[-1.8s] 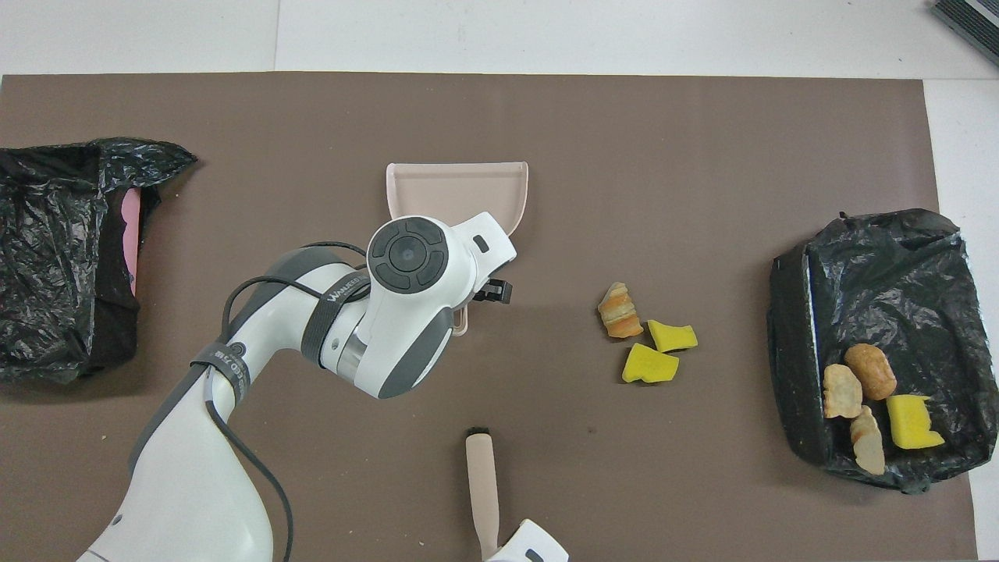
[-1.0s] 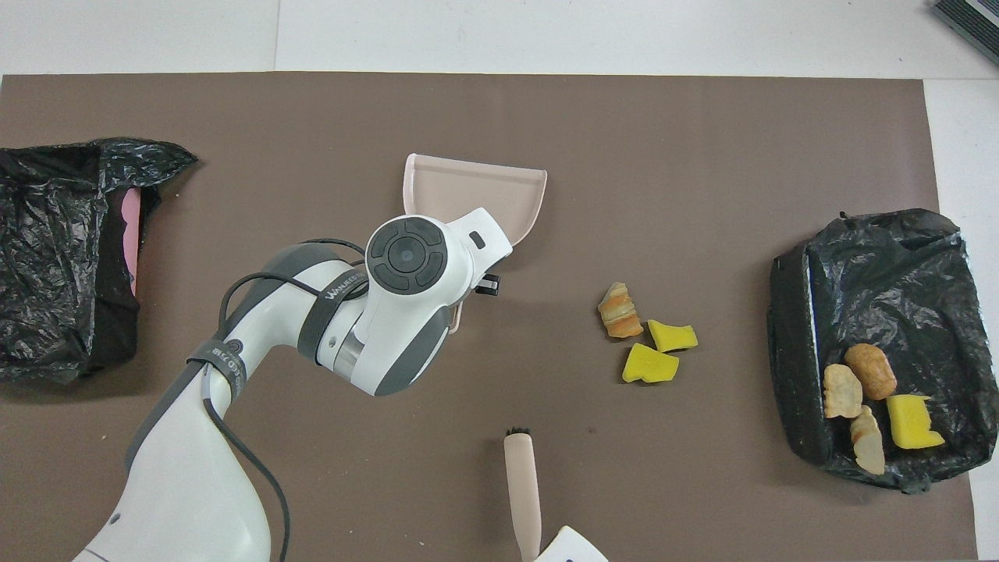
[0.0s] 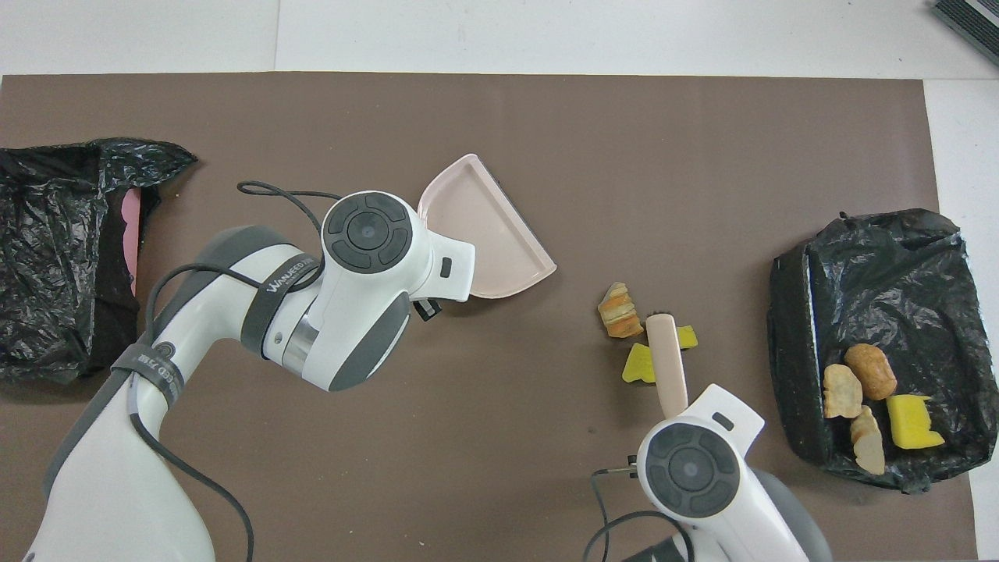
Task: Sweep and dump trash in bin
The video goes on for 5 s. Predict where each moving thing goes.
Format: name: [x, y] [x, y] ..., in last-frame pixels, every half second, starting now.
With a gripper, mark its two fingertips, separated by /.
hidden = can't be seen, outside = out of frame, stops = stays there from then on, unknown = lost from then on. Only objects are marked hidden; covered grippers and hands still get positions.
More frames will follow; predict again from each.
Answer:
beige dustpan: [471, 239] [465, 291] [474, 315] [486, 341] [489, 351] [480, 338] [468, 320] [466, 317] [469, 319] [434, 306] [359, 284]
beige hand brush: [674, 401] [733, 383] [720, 395] [623, 403] [557, 396] [597, 348] [651, 311] [579, 356] [554, 364] [606, 389] [639, 450]
striped bread piece: [620, 312] [620, 312] [620, 312] [599, 303] [589, 298] [589, 298] [583, 300] [513, 321] [485, 327] [449, 316] [375, 297]
small yellow sponge piece: [673, 334] [673, 334] [668, 336] [562, 348] [505, 346] [491, 328] [478, 312] [466, 307] [449, 304] [417, 288] [343, 261]
yellow and green sponge piece: [649, 365] [649, 365] [646, 367] [588, 389] [529, 391] [508, 373] [509, 356] [504, 353] [480, 361] [439, 350] [358, 330]
robot's left gripper: [412, 289]/[401, 272] [397, 320]/[391, 300] [410, 352]/[407, 331] [421, 369]/[419, 348] [420, 371]/[418, 350] [406, 361]/[402, 341] [398, 355]/[391, 336] [398, 355]/[391, 336] [403, 358]/[396, 339] [378, 343]/[374, 323] [272, 308]/[270, 286]
robot's right gripper: [703, 455]/[685, 457] [762, 434]/[745, 438] [717, 455]/[701, 458] [634, 462]/[619, 467] [548, 445]/[533, 449] [655, 402]/[638, 408] [696, 349]/[682, 358] [600, 406]/[586, 413] [581, 412]/[566, 416] [619, 433]/[600, 433] [661, 537]/[638, 537]

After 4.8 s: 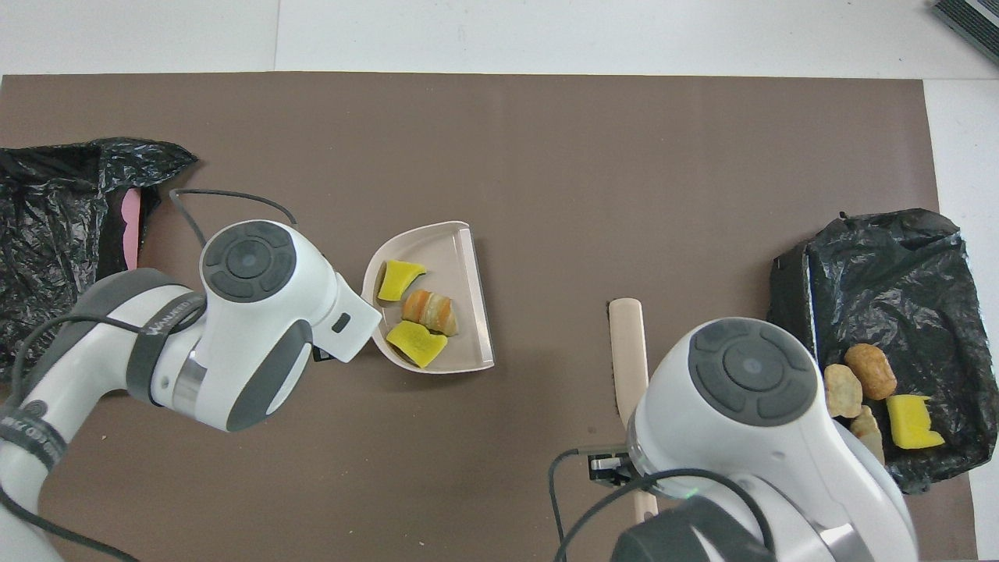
beige dustpan: [415, 300] [274, 268] [121, 246] hidden hidden hidden hidden hidden [154, 234] [364, 228] [447, 205]
beige hand brush: [634, 403] [605, 457] [556, 482] [539, 494] [537, 486] stops
striped bread piece: [429, 311] [295, 281] [143, 258] hidden hidden [44, 275] [41, 275] [42, 275] [42, 275] hidden [42, 275]
small yellow sponge piece: [400, 279] [258, 247] [95, 230] hidden hidden [2, 258] [0, 259] [0, 259] hidden hidden [0, 259]
yellow and green sponge piece: [417, 343] [280, 318] [133, 301] hidden hidden [41, 329] [41, 329] [41, 329] [41, 329] hidden [41, 329]
robot's left gripper: [339, 325]/[336, 305] [174, 303]/[170, 280] [10, 303]/outside outside outside outside outside outside [170, 303]/[152, 289] [364, 300]/[344, 293] [480, 259]/[459, 256]
robot's right gripper: [649, 475]/[628, 475] [641, 551]/[619, 551] outside [563, 556]/[545, 556] [551, 548]/[534, 549] [554, 549]/[537, 550] [566, 540]/[534, 542] [587, 487]/[525, 488] [643, 384]/[576, 381] [745, 311]/[672, 302] [917, 287]/[834, 272]

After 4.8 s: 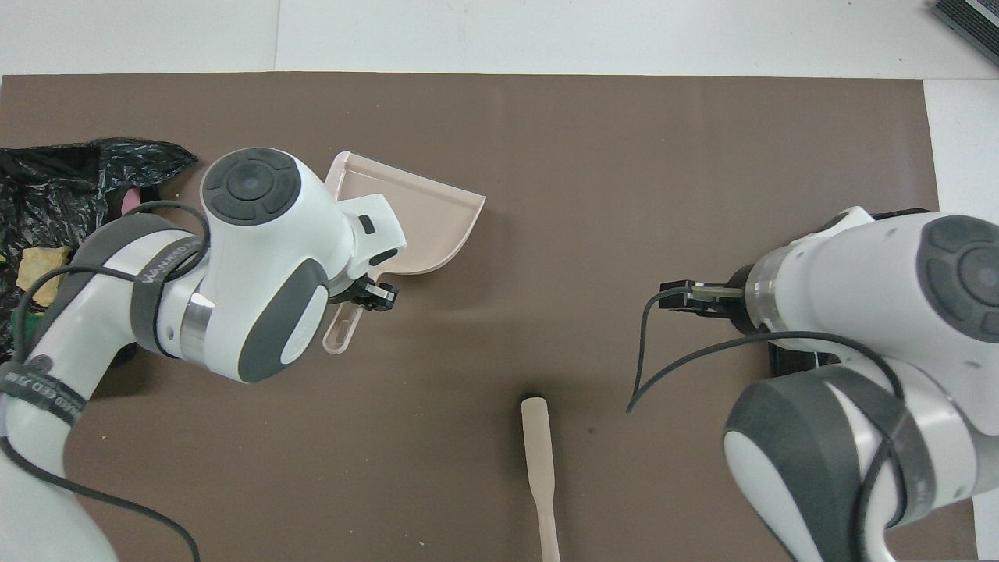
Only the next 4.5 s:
beige dustpan: [397, 223] [503, 185] [505, 183] [510, 190] [501, 190] stops
robot's left gripper: [435, 284]/[414, 279] [506, 243]/[485, 242] [517, 245]/[498, 245] [522, 252]/[503, 253] [516, 244]/[488, 247] [456, 186]/[391, 199] [235, 208]/[154, 197] [86, 272]/outside [63, 292]/outside [63, 294]/outside
robot's right gripper: [836, 287]/[760, 272] outside/[953, 291] outside/[963, 317] outside/[956, 311] stops

